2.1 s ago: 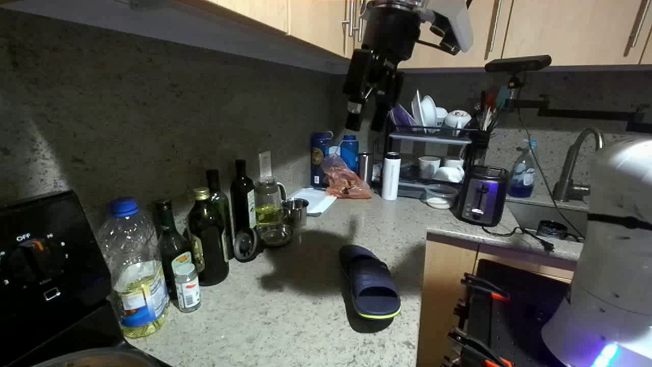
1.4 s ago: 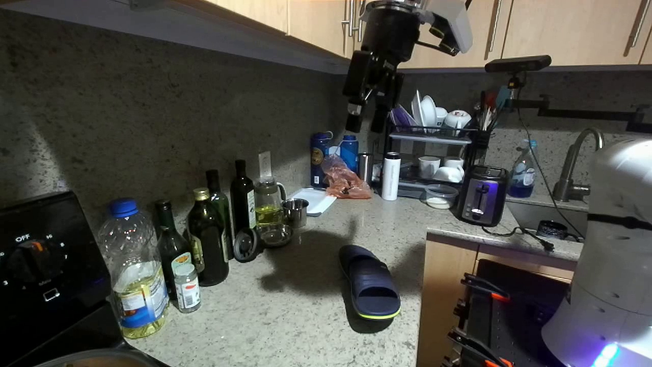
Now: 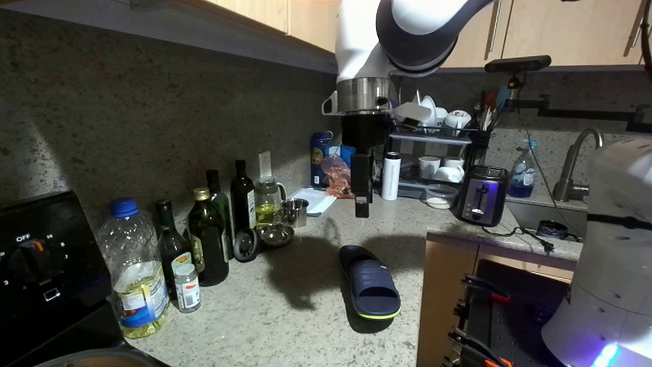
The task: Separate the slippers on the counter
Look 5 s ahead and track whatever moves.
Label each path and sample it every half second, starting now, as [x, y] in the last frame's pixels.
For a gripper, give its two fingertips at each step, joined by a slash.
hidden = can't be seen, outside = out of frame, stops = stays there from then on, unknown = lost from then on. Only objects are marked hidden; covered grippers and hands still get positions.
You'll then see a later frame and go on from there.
navy slipper with lime-green trim: [371, 282] [371, 282] [371, 282] [371, 282] [371, 282] [371, 282] [371, 282] [368, 279] [357, 266] [347, 252] [336, 236]
navy slipper with lime-green trim: [368, 286] [368, 286] [368, 286] [368, 286] [368, 286] [368, 286] [368, 286] [366, 286] [357, 278] [347, 271] [337, 262]
gripper: [365, 203]/[361, 216] [365, 211]/[361, 225] [372, 232]/[367, 251] [380, 234]/[374, 260] [387, 246]/[382, 275] [388, 257]/[384, 288] [381, 264]/[379, 296] [373, 269]/[371, 289] [365, 275]/[365, 276] [355, 263]/[355, 263] [345, 242]/[345, 242]

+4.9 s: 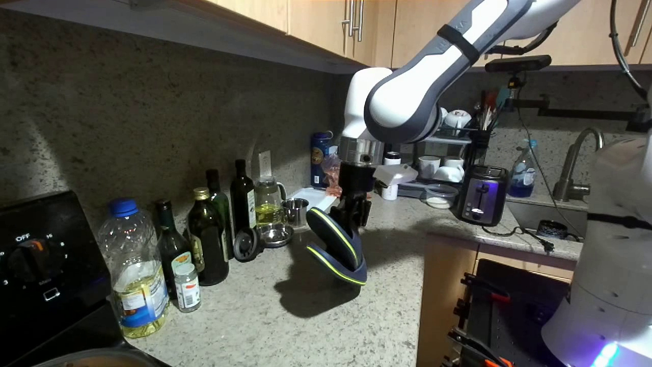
navy slipper with lime-green trim: [337, 240] [330, 216] [333, 187] [346, 198] [352, 239] [341, 254] [328, 270] [310, 274] [305, 274] [327, 258] [350, 241]
navy slipper with lime-green trim: [339, 264] [326, 247] [324, 222] [338, 232] [350, 274] [342, 292] [333, 303] [316, 312] [311, 315] [334, 288] [357, 262]
gripper: [346, 244]/[346, 244] [335, 228]/[335, 228] [338, 205]/[338, 205] [351, 211]/[351, 211] [363, 256]/[363, 256] [353, 263]/[353, 263] [337, 278]/[337, 278] [322, 285]/[322, 285] [316, 285]/[316, 285] [333, 259]/[333, 259] [360, 238]/[360, 238]

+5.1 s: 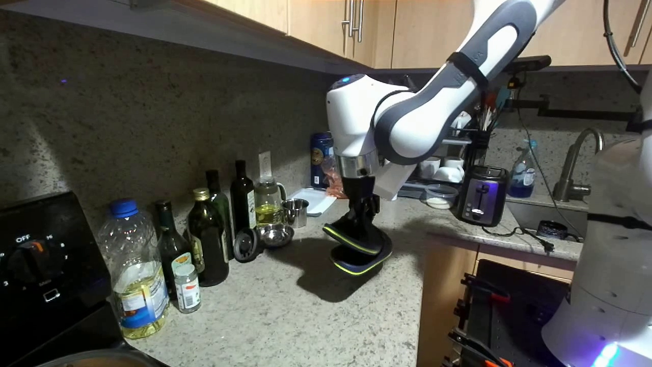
navy slipper with lime-green trim: [356, 236] [372, 243] [383, 261] [377, 270] [369, 275] [357, 284] [345, 298] [336, 314] [333, 321] [328, 331] [312, 353]
navy slipper with lime-green trim: [363, 255] [376, 256] [386, 270] [382, 276] [376, 280] [365, 290] [354, 306] [346, 322] [342, 330] [338, 336] [324, 348]
gripper: [365, 234]/[365, 234] [381, 240]/[381, 240] [389, 258]/[389, 258] [381, 268]/[381, 268] [371, 276]/[371, 276] [359, 284]/[359, 284] [349, 298]/[349, 298] [341, 320]/[341, 320] [339, 324]/[339, 324] [337, 334]/[337, 334] outside

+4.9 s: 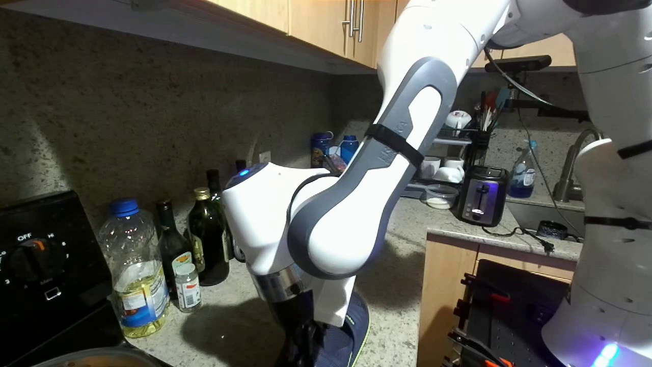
navy slipper with lime-green trim: [318, 352] [295, 358] [273, 365] [270, 365] [267, 355] [269, 335] [302, 292] [344, 252] [378, 250] [377, 259] [372, 260]
navy slipper with lime-green trim: [328, 349] [313, 345] [297, 341] stops
gripper: [320, 365]/[320, 365] outside outside outside outside [285, 330]/[285, 330] [317, 280]/[317, 280] [353, 249]/[353, 249] [385, 250]/[385, 250] [384, 258]/[384, 258] [379, 260]/[379, 260]

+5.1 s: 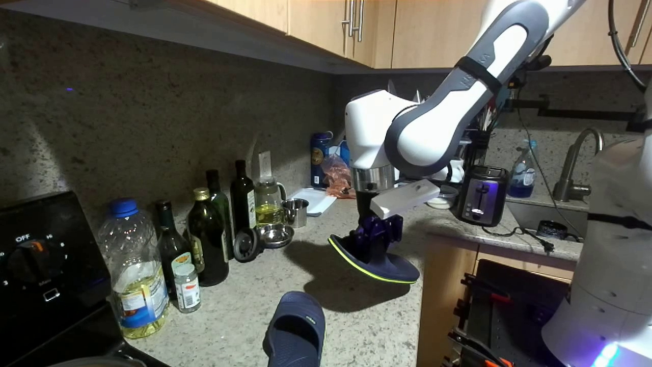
navy slipper with lime-green trim: [372, 260] [360, 256] [348, 259] [342, 265] [340, 266] [341, 267] [343, 265] [343, 268] stops
gripper: [379, 260]/[379, 260] [366, 254]/[366, 254] [348, 255]/[348, 255] [340, 261]/[340, 261] [342, 264]/[331, 264] [352, 253]/[321, 255] [358, 247]/[325, 250] [352, 239]/[320, 238] [346, 237]/[312, 235] [343, 261]/[305, 268] [346, 277]/[315, 296]

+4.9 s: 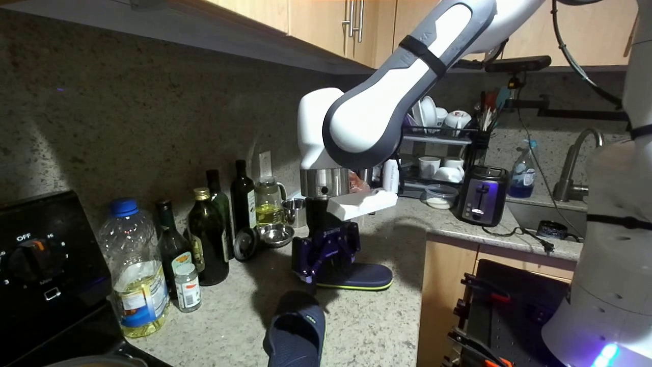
navy slipper with lime-green trim: [295, 341] [295, 341] [295, 341] [295, 341] [295, 341] [296, 341] [296, 341] [298, 339] [303, 337] [326, 300] [339, 264]
gripper: [345, 275]/[312, 291] [352, 290]/[337, 320] [334, 300]/[336, 336] [297, 309]/[289, 347] [286, 293]/[269, 327] [282, 303]/[269, 329] [297, 292]/[280, 329] [315, 294]/[304, 321] [314, 306]/[311, 313] [329, 280]/[327, 283] [337, 244]/[336, 247]

